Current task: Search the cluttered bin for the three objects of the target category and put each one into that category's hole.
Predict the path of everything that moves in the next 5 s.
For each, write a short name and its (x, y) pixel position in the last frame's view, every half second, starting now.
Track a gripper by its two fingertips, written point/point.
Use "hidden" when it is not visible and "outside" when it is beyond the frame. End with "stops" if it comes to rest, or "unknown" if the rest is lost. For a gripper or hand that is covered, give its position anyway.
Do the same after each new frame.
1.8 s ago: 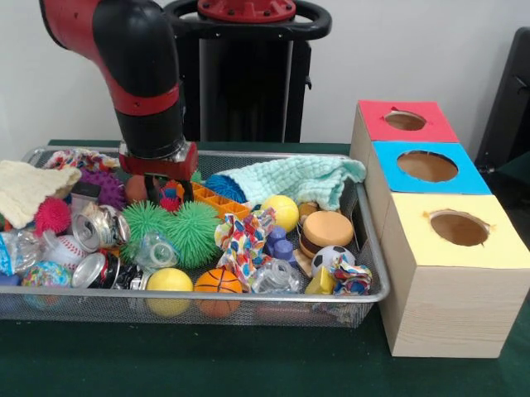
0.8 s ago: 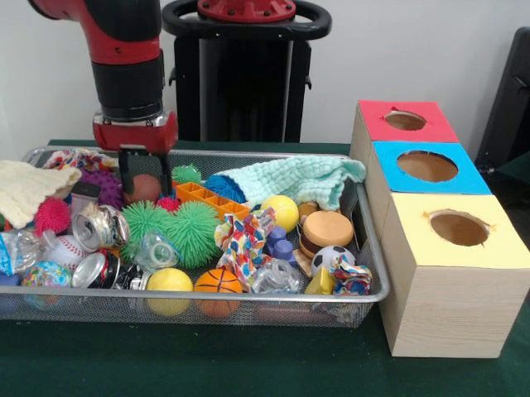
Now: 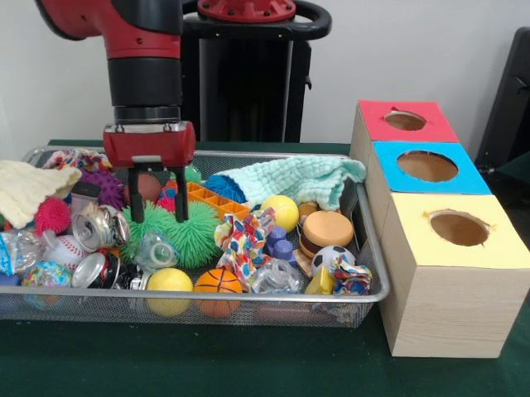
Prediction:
crumpled polka-dot paper: (244, 245) (244, 245) (244, 245) (244, 245) (244, 245) (244, 245) (244, 245) (241, 245) (234, 245) stops
crushed clear plastic bottle: (276, 281) (276, 281) (276, 281) (276, 281) (276, 281) (276, 281) (276, 281) (276, 281) (265, 284) (259, 284) (259, 284)
gripper: (177, 221)/(145, 222) (208, 223)/(174, 225) (241, 226)/(207, 230) (285, 226)/(254, 231) (303, 222)/(273, 228) (315, 232)/(286, 237) (324, 233)/(295, 239) (326, 238)/(298, 244) (316, 252)/(287, 259) (310, 258)/(280, 264) (315, 231)/(285, 233)

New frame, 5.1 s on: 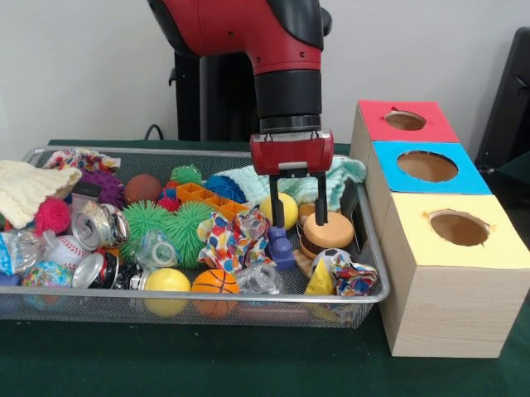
yellow cheese wedge: (320, 289) (320, 289) (320, 289) (320, 289) (320, 289) (320, 289) (322, 289) (326, 289) (326, 289) (325, 287) (315, 278)
gripper: (316, 223)/(285, 226) (320, 218)/(288, 219) (324, 232)/(289, 232) (321, 248)/(284, 247) (315, 270)/(279, 268) (329, 284)/(296, 284) (342, 292)/(310, 293) (347, 296)/(315, 297) (347, 299)/(315, 299) (343, 297)/(311, 296) (329, 281)/(299, 279)

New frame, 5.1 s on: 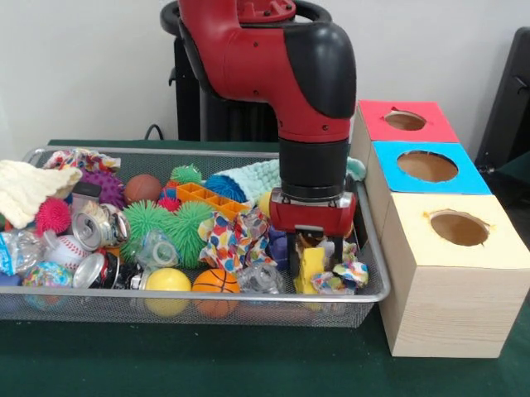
yellow cheese wedge: (312, 275) (306, 251) (299, 269) (297, 275) stops
crumpled polka-dot paper: (342, 280) (339, 251) (352, 262) (358, 268) stops
small soccer ball: (332, 259) (333, 257) (334, 278) (335, 284) stops
gripper: (326, 275)/(295, 272) (325, 244)/(295, 242) (334, 184)/(306, 183) (331, 124)/(306, 123) (294, 144)/(268, 140) (228, 147)/(200, 139) (224, 122)/(193, 114) (246, 140)/(215, 132) (258, 176)/(229, 167) (289, 195)/(261, 185) (325, 199)/(298, 189)

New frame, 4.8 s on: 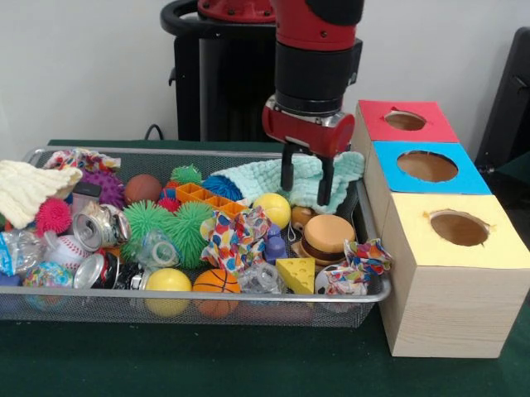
gripper: (313, 198)/(286, 188) (322, 203)/(295, 192) (292, 217)/(268, 204) (288, 220)/(264, 206) (301, 209)/(278, 195) (306, 210)/(286, 195) (283, 223)/(266, 207) (279, 227)/(262, 211) (285, 227)/(269, 210) (296, 216)/(282, 198) (295, 215)/(281, 197)

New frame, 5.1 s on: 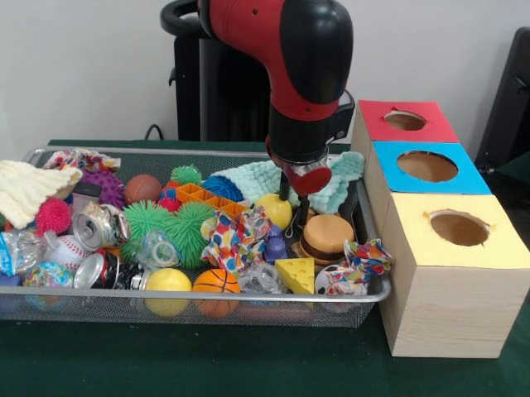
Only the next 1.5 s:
gripper: (294, 215)/(281, 197) (297, 220)/(284, 202) (299, 220)/(288, 202) (315, 219)/(304, 201)

